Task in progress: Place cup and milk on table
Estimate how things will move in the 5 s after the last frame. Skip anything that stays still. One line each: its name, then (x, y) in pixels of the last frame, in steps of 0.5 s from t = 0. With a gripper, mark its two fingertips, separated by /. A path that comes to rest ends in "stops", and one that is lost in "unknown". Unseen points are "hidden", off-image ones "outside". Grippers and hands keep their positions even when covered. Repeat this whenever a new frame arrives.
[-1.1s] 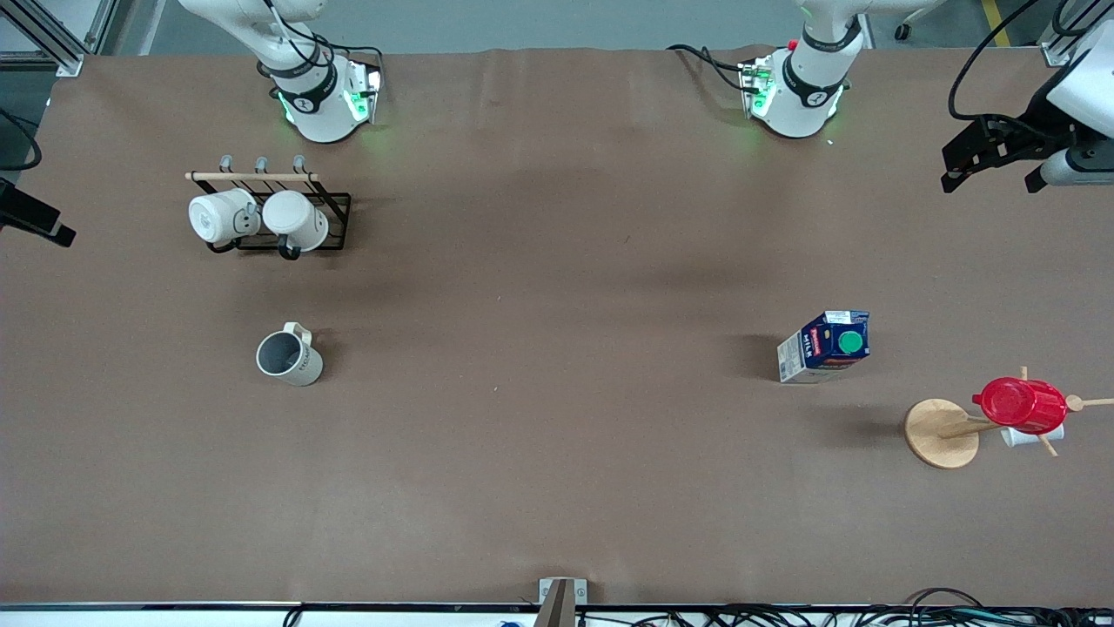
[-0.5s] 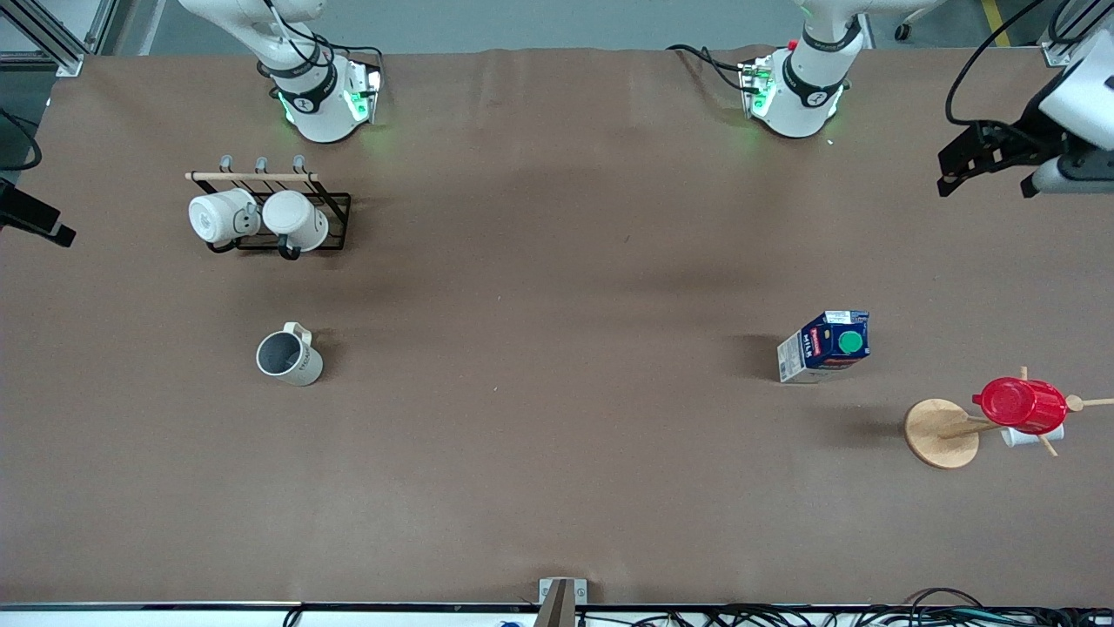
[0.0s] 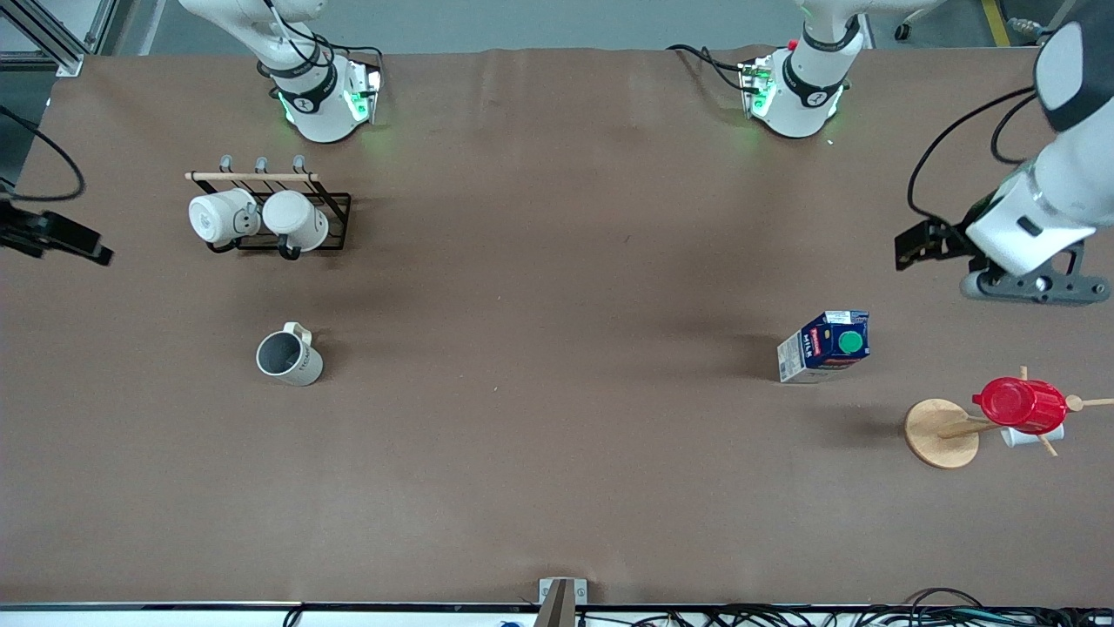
grey mug: (289, 355) (289, 355) (289, 355) (289, 355) (290, 354) (311, 347) (381, 340) (450, 333) (508, 328) stops
blue milk carton: (823, 345) (823, 345) (823, 345) (823, 345) (823, 345) (818, 344) (790, 340) (763, 336) (727, 329) (653, 308) (600, 305)
robot's left gripper: (901, 264)/(968, 269) (866, 310)/(925, 306) (841, 327)/(894, 324) (834, 334)/(888, 331) (828, 337)/(881, 334) (817, 342)/(866, 339) (824, 344)/(851, 342) (812, 341)/(837, 342) (729, 317)/(755, 319) (647, 294)/(674, 294) (594, 296)/(620, 292)
robot's right gripper: (47, 252)/(109, 259) (153, 291)/(205, 294) (215, 337)/(263, 338) (236, 352)/(281, 352) (257, 355)/(276, 356) (279, 348)/(281, 348) (387, 320)/(389, 320) (480, 303)/(482, 303) (490, 324)/(492, 324) (487, 324)/(502, 327) (413, 310)/(463, 325)

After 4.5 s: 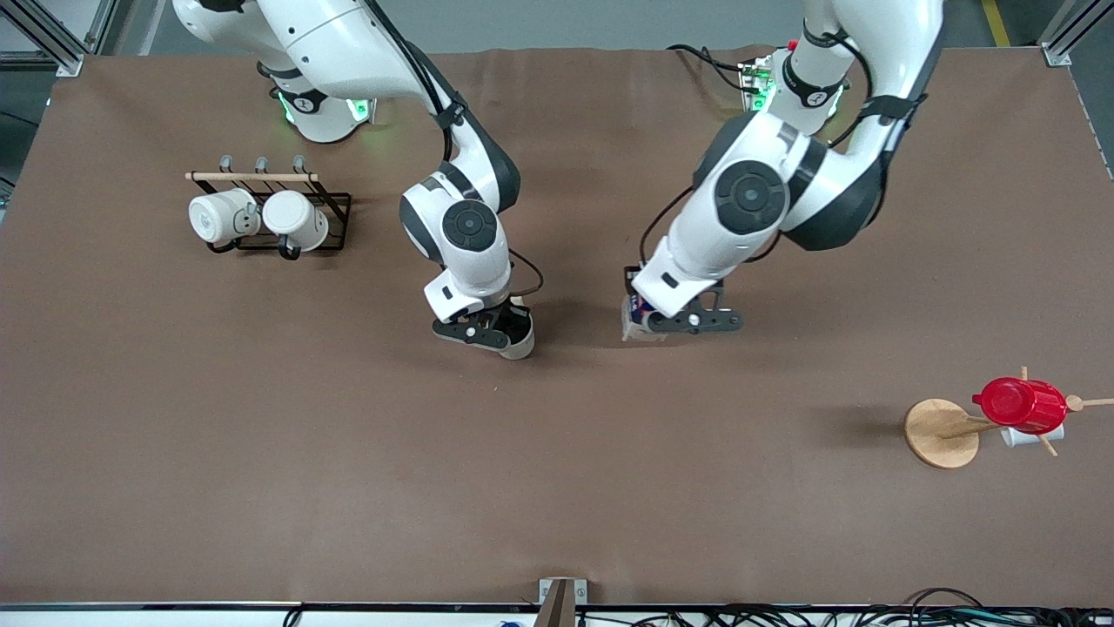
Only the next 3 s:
blue milk carton: (648, 307) (597, 305) (557, 303) stops
robot's left gripper: (643, 294)/(669, 293) (590, 296)/(616, 293) (551, 296)/(576, 293) (536, 299)/(579, 293) (576, 314)/(632, 305) (760, 318)/(827, 299) (913, 265)/(983, 252)
robot's right gripper: (486, 324)/(503, 328) (403, 308)/(454, 324) (215, 289)/(274, 303) (89, 225)/(157, 240) (61, 217)/(132, 232) (30, 230)/(99, 248) (20, 230)/(93, 241)

